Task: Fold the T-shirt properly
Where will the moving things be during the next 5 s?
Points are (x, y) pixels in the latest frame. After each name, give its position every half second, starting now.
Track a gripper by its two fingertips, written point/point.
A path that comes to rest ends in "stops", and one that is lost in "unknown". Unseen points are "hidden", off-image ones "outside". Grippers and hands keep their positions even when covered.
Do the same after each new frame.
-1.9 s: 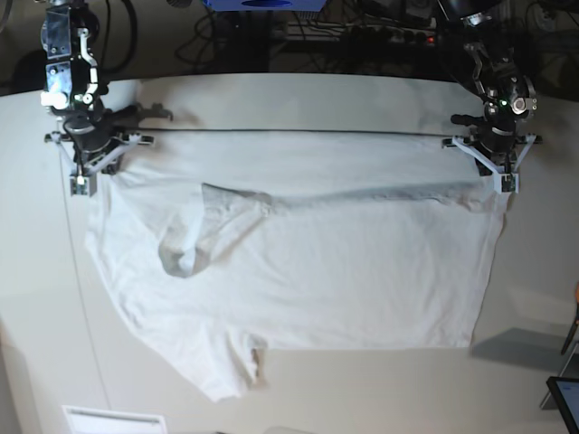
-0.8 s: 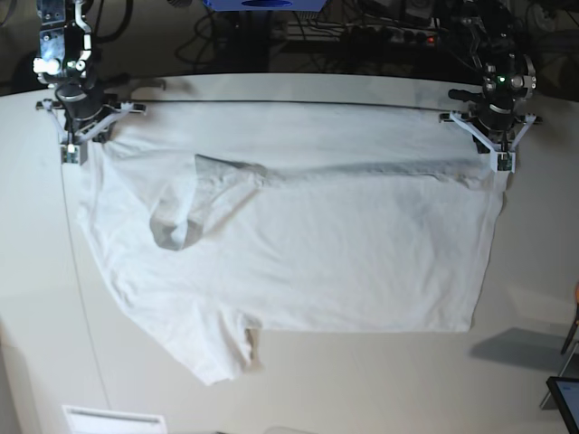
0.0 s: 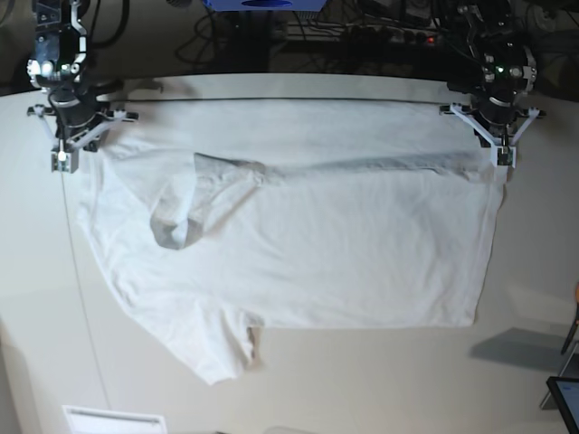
robot's left gripper: (481, 137)/(481, 137) (517, 185)/(517, 185) (530, 219)/(530, 219) (530, 220)/(530, 221) (530, 221)/(530, 221) (526, 228)/(525, 229) (524, 279)/(487, 296) (510, 299)/(478, 323) (491, 287)/(454, 302) (464, 297)/(443, 305) (470, 298)/(467, 299)
robot's right gripper: (102, 145)/(101, 145) (108, 239)/(106, 239) (118, 298)/(109, 296) (137, 312)/(101, 304) (145, 307)/(112, 297) (155, 298)/(139, 295) (149, 293)/(146, 293) (147, 289)/(144, 289) stops

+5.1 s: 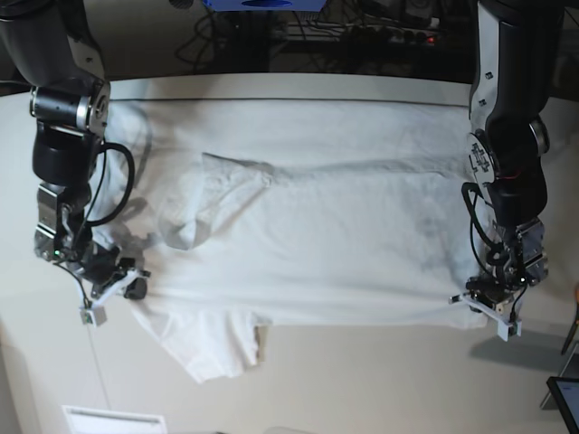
white T-shirt: (286, 215) (286, 212) (284, 209) (281, 202) (278, 194) (275, 187) (271, 185) stops
robot's left gripper: (475, 300)/(472, 301) (483, 293)/(480, 293) (486, 284)/(483, 283) (488, 257)/(485, 256) (482, 224)/(480, 223) (476, 209)/(474, 208) (475, 211)/(472, 211) stops
robot's right gripper: (144, 292)/(141, 291) (140, 306)/(137, 306) (124, 302)/(121, 301) (117, 282)/(114, 282) (118, 262)/(115, 262) (125, 244)/(120, 245) (81, 288)/(52, 281) (182, 321)/(151, 325) (188, 314)/(160, 316) (217, 310)/(196, 313) (211, 300)/(210, 301)

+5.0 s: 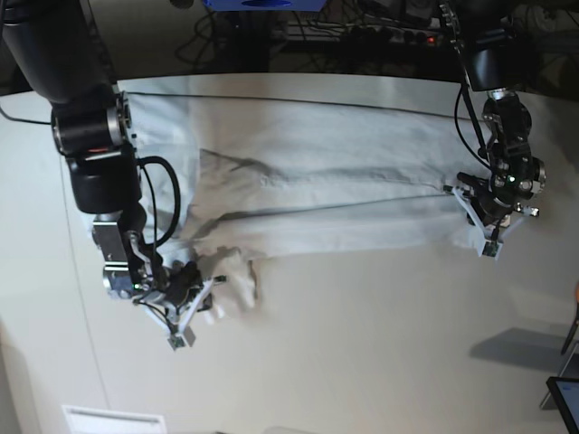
white T-shirt: (273, 183) (274, 181) (279, 176) (282, 173) (283, 170) (284, 167) (285, 166) (285, 164) (288, 157) stops
robot's left gripper: (471, 213)/(468, 213) (471, 213)/(468, 213) (472, 218)/(469, 217) (472, 219)/(469, 218) (472, 219)/(469, 218) (471, 219)/(468, 218) (474, 224)/(471, 223) (477, 203)/(475, 202) (490, 202)/(487, 200) (494, 199)/(480, 191) (525, 215)/(509, 211)
robot's right gripper: (211, 300)/(210, 301) (179, 293)/(178, 293) (172, 247)/(171, 247) (203, 197)/(201, 198) (180, 164)/(179, 164) (175, 131)/(174, 132) (169, 134)/(168, 135) (166, 141)/(165, 142) (170, 133)/(169, 134) stops

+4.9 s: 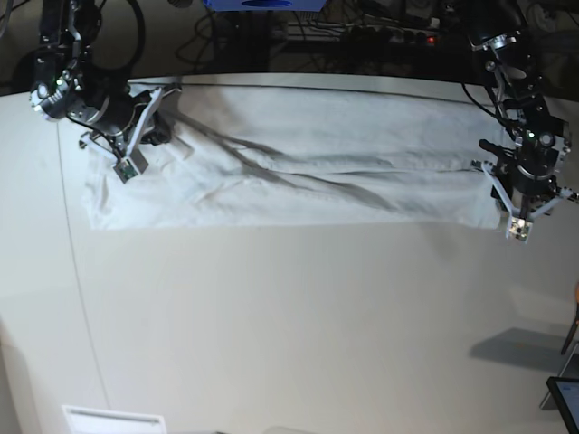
robot's left gripper: (520, 206)/(504, 201) (507, 204)/(492, 201) (502, 206)/(487, 202) (510, 219)/(494, 217) (503, 218)/(489, 219) (496, 213)/(482, 214) (485, 215)/(484, 215) (502, 186)/(501, 186) (503, 182)/(502, 181) (504, 183)/(503, 182) (521, 190)/(519, 189)
robot's right gripper: (172, 135)/(171, 135) (189, 128)/(188, 128) (188, 127)/(187, 128) (189, 127)/(188, 128) (188, 127)/(187, 128) (188, 127)/(187, 127) (188, 130)/(186, 130) (188, 133)/(187, 134) (188, 134)/(187, 134) (187, 139)/(186, 140) (186, 141)/(185, 141)

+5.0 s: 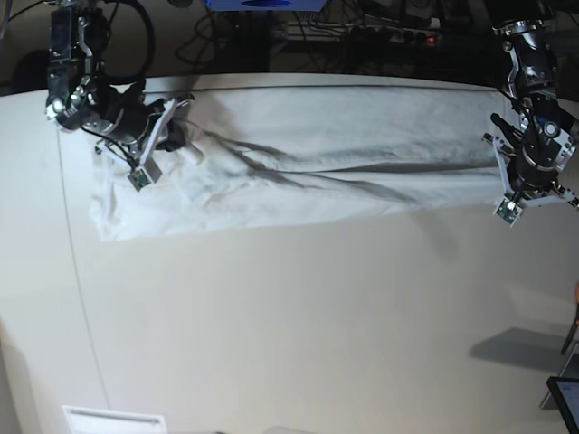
white T-shirt: (291, 156) (289, 154) (289, 154) (289, 156) (289, 158) (289, 158) (289, 158) (289, 158) (289, 159) (291, 163) (287, 179)
robot's left gripper: (521, 190)/(519, 189) (509, 167)/(508, 166) (494, 145)/(493, 144) (498, 143)/(497, 141) (502, 157)/(497, 149) (501, 163)/(495, 154) (515, 172)/(508, 164) (518, 198)/(509, 192) (509, 165)/(508, 165) (500, 128)/(500, 128) (476, 167)/(476, 167)
robot's right gripper: (186, 141)/(185, 141) (186, 141)/(185, 141) (182, 142)/(180, 143) (182, 143)/(181, 144) (168, 152)/(159, 155) (170, 150)/(155, 155) (151, 158)/(136, 162) (135, 178)/(119, 181) (163, 176)/(162, 177) (169, 162)/(168, 162) (160, 175)/(159, 175)

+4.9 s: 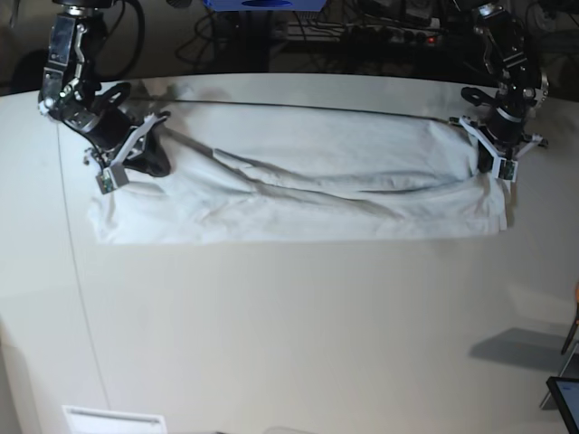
white T-shirt: (289, 175) (281, 192) (278, 198) (278, 199) (278, 199) (278, 199) (278, 199) (278, 199) (278, 199) (277, 200) (255, 202)
robot's left gripper: (478, 160)/(478, 160) (482, 179)/(482, 179) (499, 194)/(499, 194) (567, 188)/(562, 189) (562, 180)/(543, 188) (551, 182)/(530, 192) (512, 199)/(492, 209) (485, 209)/(463, 218) (470, 208)/(466, 209) (465, 227)/(461, 226) (419, 239)/(414, 239)
robot's right gripper: (166, 169)/(166, 170) (147, 192)/(147, 192) stops

